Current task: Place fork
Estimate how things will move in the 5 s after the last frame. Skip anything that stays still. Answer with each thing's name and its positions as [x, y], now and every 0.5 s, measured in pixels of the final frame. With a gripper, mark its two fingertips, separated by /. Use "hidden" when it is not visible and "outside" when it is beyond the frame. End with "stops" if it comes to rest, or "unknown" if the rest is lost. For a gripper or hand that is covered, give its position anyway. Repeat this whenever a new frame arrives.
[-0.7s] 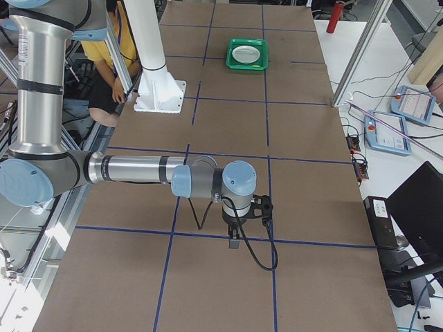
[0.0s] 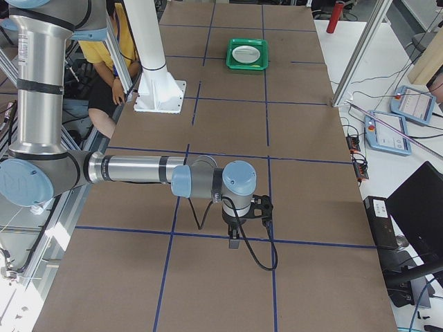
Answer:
small pale plastic fork: [246, 53] [246, 53] [246, 53] [246, 53] [246, 53] [246, 53] [246, 53] [247, 51] [251, 45] stops
right gripper: outside outside [252, 39]/[252, 37] [250, 45]/[250, 43] [247, 51]/[247, 49] [247, 52]/[247, 50] [246, 53]/[246, 52] [247, 51]/[247, 50] [251, 45]/[251, 43] [251, 44]/[251, 43] [251, 40]/[251, 39]

